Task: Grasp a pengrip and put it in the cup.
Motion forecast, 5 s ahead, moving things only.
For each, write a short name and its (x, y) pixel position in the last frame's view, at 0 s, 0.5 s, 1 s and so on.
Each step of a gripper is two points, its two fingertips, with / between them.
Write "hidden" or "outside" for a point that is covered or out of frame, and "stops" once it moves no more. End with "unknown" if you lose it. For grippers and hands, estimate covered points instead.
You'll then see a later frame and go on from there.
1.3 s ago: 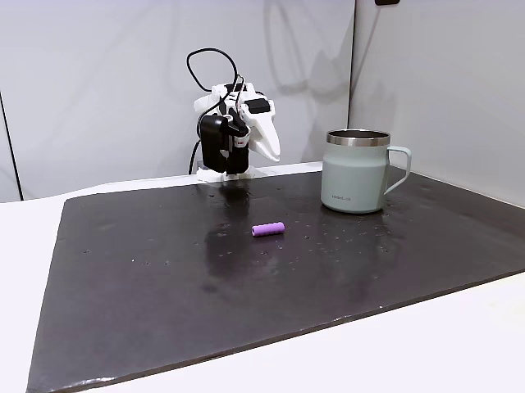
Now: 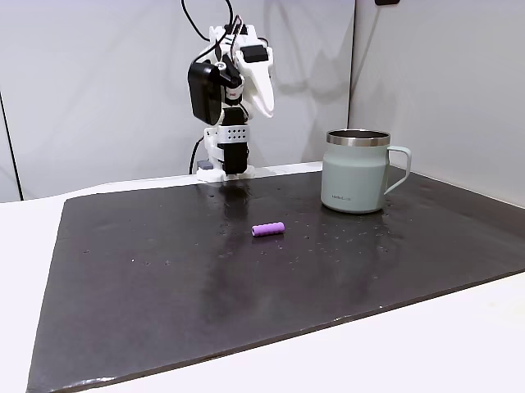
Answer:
purple pen grip: (268, 229) (268, 229) (268, 229) (268, 229) (268, 229) (266, 225) (262, 209) (262, 145) (268, 95) (308, 83) hidden
white robot gripper: (272, 115)/(268, 116) (277, 129)/(271, 130) (282, 144)/(274, 143) (281, 182)/(271, 174) (274, 228)/(265, 212) (269, 230)/(264, 220) (263, 215)/(261, 209) (264, 149)/(262, 145) (270, 97)/(266, 95) (312, 84)/(306, 84) (360, 82)/(339, 90)

